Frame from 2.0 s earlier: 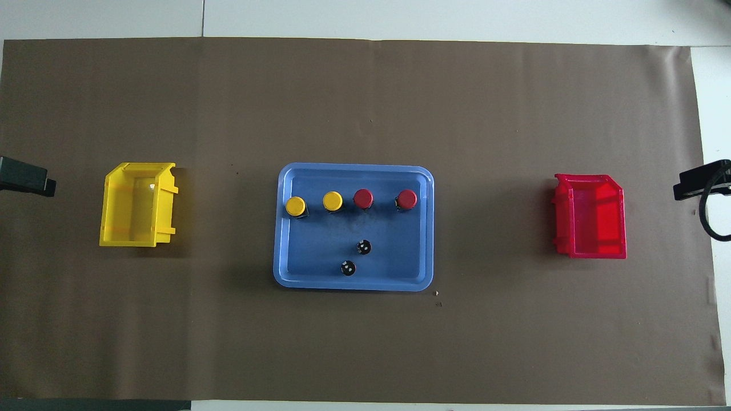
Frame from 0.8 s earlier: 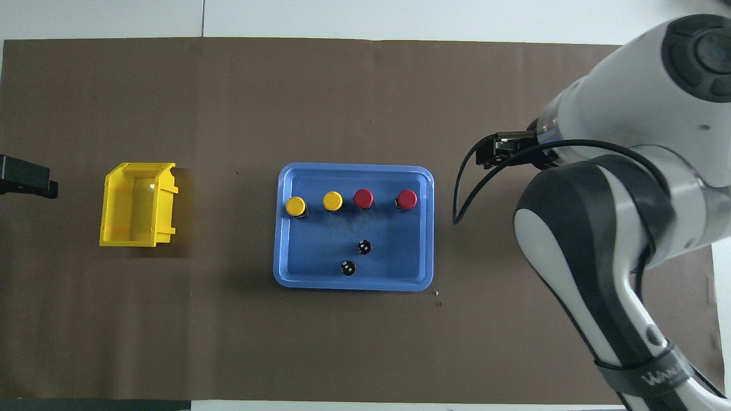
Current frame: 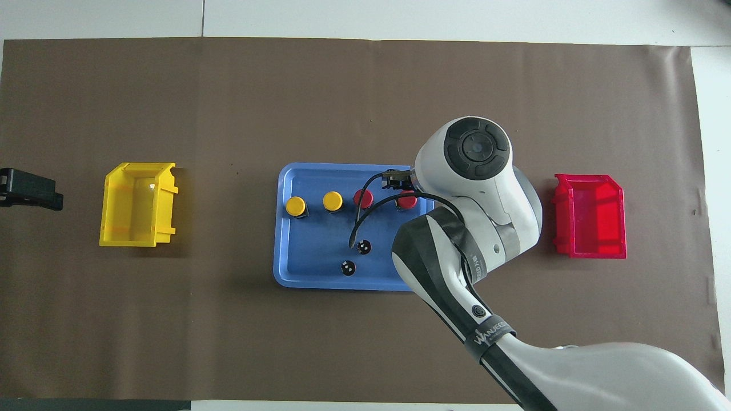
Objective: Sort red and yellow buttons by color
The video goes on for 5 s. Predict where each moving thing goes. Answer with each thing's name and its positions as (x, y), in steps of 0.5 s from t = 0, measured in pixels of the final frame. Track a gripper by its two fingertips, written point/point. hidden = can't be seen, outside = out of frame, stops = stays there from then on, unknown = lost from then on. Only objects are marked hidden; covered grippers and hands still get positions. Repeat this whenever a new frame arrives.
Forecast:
red button: (407, 200) hidden hidden hidden (511, 196) (597, 214) (596, 225) (595, 235) hidden (595, 240) (595, 240)
yellow button: (296, 207) (296, 207) (296, 207) (296, 207) (296, 207) (296, 207) hidden hidden (266, 207) (169, 196) (130, 204)
robot's left gripper: (50, 206)/outside (51, 210)/outside (54, 212)/outside (57, 205)/outside (215, 188)/(162, 197) (305, 197)/(268, 205) (305, 202)/(271, 209) (306, 207)/(273, 213) (289, 205)/(269, 210) (170, 192)/(147, 193) (113, 201)/(92, 202)
robot's right gripper: (439, 186)/(396, 185) (420, 200)/(385, 201) (419, 198)/(387, 199) (415, 201)/(397, 202) (539, 173)/(517, 176) (626, 218)/(607, 223) (609, 226)/(590, 229) (599, 234)/(581, 237) (608, 233)/(584, 239) (631, 193)/(587, 203) (430, 177)/(382, 174)

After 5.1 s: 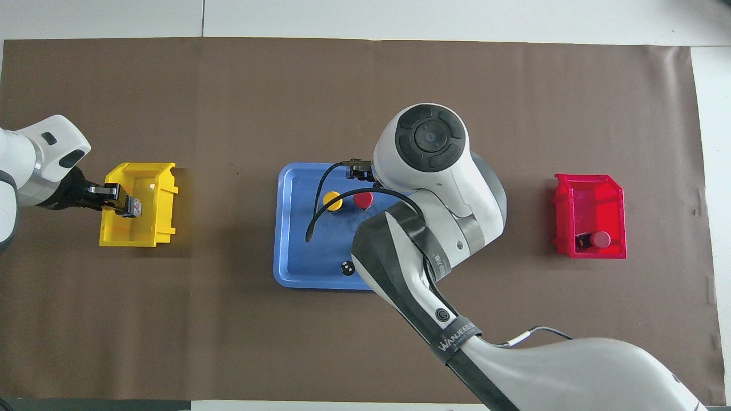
red button: (363, 199) (363, 199) hidden hidden hidden hidden (602, 177) (598, 192) (595, 200) (592, 203) (589, 203)
yellow button: (124, 207) (133, 216) (136, 218) (136, 218) (136, 218) (136, 218) hidden (136, 218) hidden (136, 218) (136, 218)
yellow button: (332, 202) (332, 202) (332, 202) (332, 202) (332, 202) (332, 202) (332, 202) hidden (324, 198) (210, 181) (136, 178)
robot's left gripper: (116, 207)/(95, 208) (131, 221)/(112, 221) (137, 221)/(113, 221) (129, 208)/(91, 208) (86, 185)/(24, 183) (289, 189)/(242, 196) (339, 196)/(297, 202) (344, 199)/(313, 205) (338, 199)/(320, 204) (212, 175)/(190, 178) (123, 172)/(101, 174)
robot's right gripper: (408, 179)/(363, 177) (389, 196)/(348, 195) (388, 199)/(351, 199) (381, 202)/(357, 201) (418, 177)/(400, 177) (558, 164)/(538, 167) (619, 168)/(601, 173) (602, 186)/(585, 190) (605, 196)/(587, 200) (601, 198)/(584, 202) (624, 193)/(588, 201)

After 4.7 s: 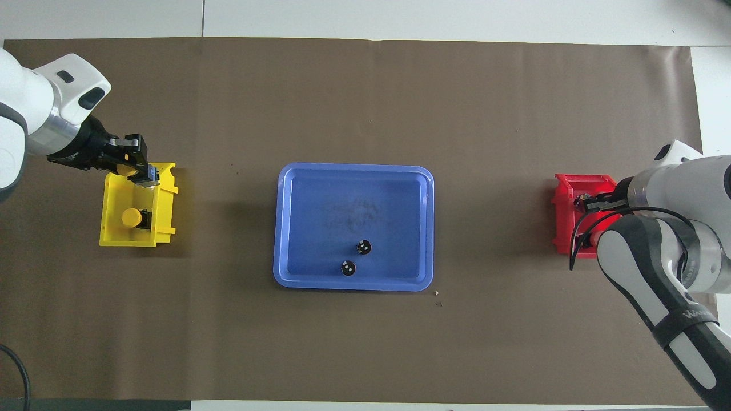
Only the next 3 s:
yellow button: (137, 171) (135, 183) (126, 184) (136, 188) stops
robot's left gripper: (139, 169)/(116, 172) (135, 180)/(115, 182) (122, 183)/(102, 184) (134, 189)/(115, 189) (141, 188)/(116, 187) (122, 177)/(78, 176) (59, 178)/outside
robot's right gripper: (602, 198)/(583, 202) (654, 180)/(606, 191) outside/(694, 187) outside/(690, 188) outside/(691, 192) outside/(684, 192) outside/(684, 192)

